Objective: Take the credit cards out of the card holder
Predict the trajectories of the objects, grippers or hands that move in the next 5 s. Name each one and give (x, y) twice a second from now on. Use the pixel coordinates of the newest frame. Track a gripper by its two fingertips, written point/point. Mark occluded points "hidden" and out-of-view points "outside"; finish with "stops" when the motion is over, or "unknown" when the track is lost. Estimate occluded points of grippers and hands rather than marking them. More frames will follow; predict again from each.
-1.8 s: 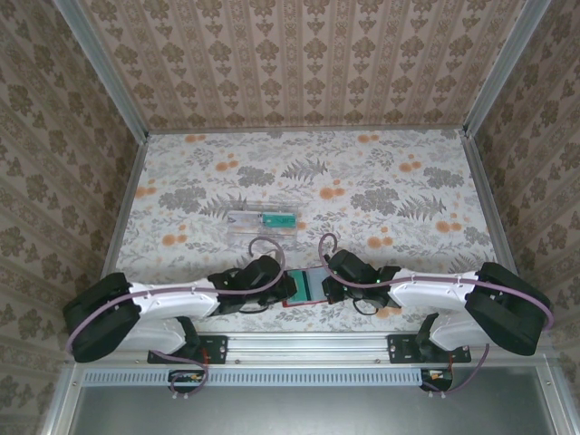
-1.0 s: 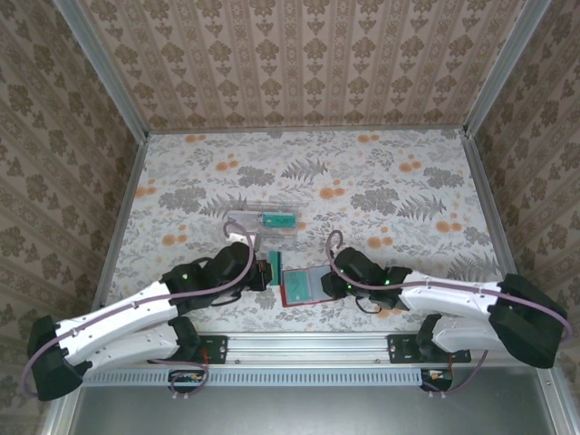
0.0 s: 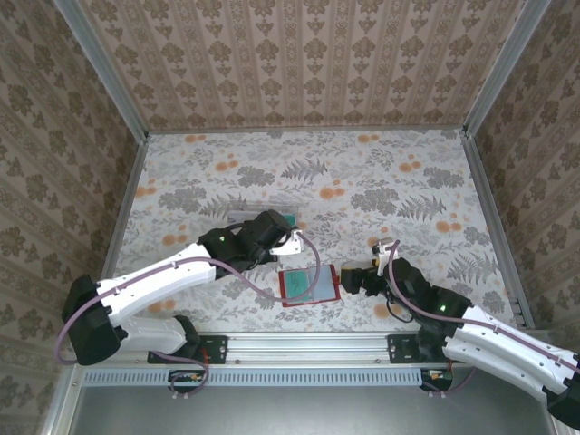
robot's left gripper: (269, 233)/(269, 233) (275, 227)/(275, 227) (276, 222)/(276, 222) (275, 214)/(275, 217) (275, 204)/(275, 210) (269, 193)/(274, 203) (258, 236)/(267, 239) (278, 282)/(279, 282) (290, 285)/(290, 285) stops
robot's right gripper: (344, 269)/(372, 262) (346, 268)/(374, 262) (346, 268)/(374, 263) (345, 269)/(373, 264) (345, 269)/(373, 264) (341, 272)/(369, 266) (328, 276)/(343, 272) (312, 280)/(319, 279) (306, 283)/(311, 282) stops

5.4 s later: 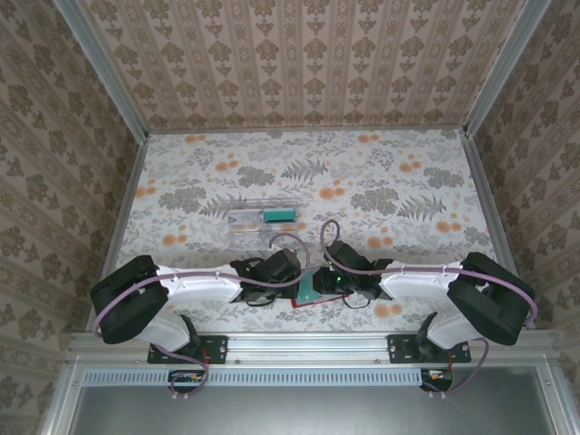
teal credit card: (307, 286) (308, 286) (314, 284) (327, 278) (329, 271) (312, 254) (286, 233) hidden hidden hidden hidden
robot's left gripper: (294, 286)/(294, 286) (294, 286)/(294, 286) (294, 287)/(295, 287) (294, 287)/(294, 287) (280, 279)/(298, 280) (221, 248)/(249, 245) (199, 255)/(229, 252) stops
robot's right gripper: (315, 283)/(318, 283) (314, 283)/(314, 283) (324, 278)/(324, 278) (336, 271)/(337, 271) (340, 271)/(340, 271) (312, 241)/(313, 241) (291, 230)/(291, 229) (276, 220)/(277, 219) (276, 219)/(276, 218) (280, 218)/(280, 218) (278, 215)/(278, 214)

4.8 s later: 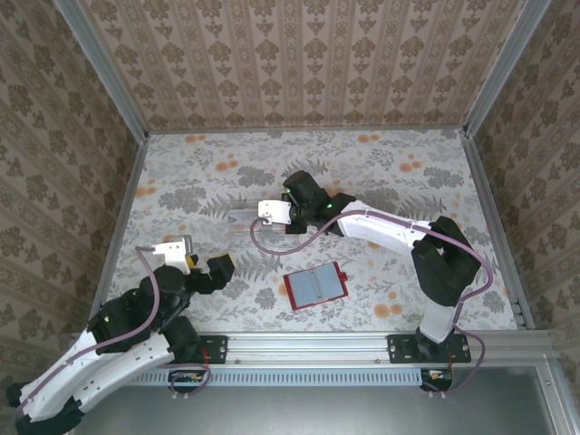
robot's left gripper: (197, 256)/(228, 254) (197, 257)/(228, 255) (197, 258)/(228, 256) (197, 258)/(228, 256) (196, 258)/(227, 255) (196, 258)/(227, 255) (195, 257)/(226, 255) (194, 253)/(228, 247) (164, 222)/(198, 210) (148, 224)/(180, 214) (167, 212)/(198, 208)
robot's right gripper: (278, 215)/(278, 215) (278, 214)/(278, 213) (275, 208)/(275, 207) (278, 211)/(278, 210) (280, 216)/(281, 211) (281, 211)/(281, 205) (279, 209)/(281, 202) (305, 199)/(322, 182) (369, 189)/(404, 185) (402, 199)/(435, 206) (393, 202)/(424, 204)

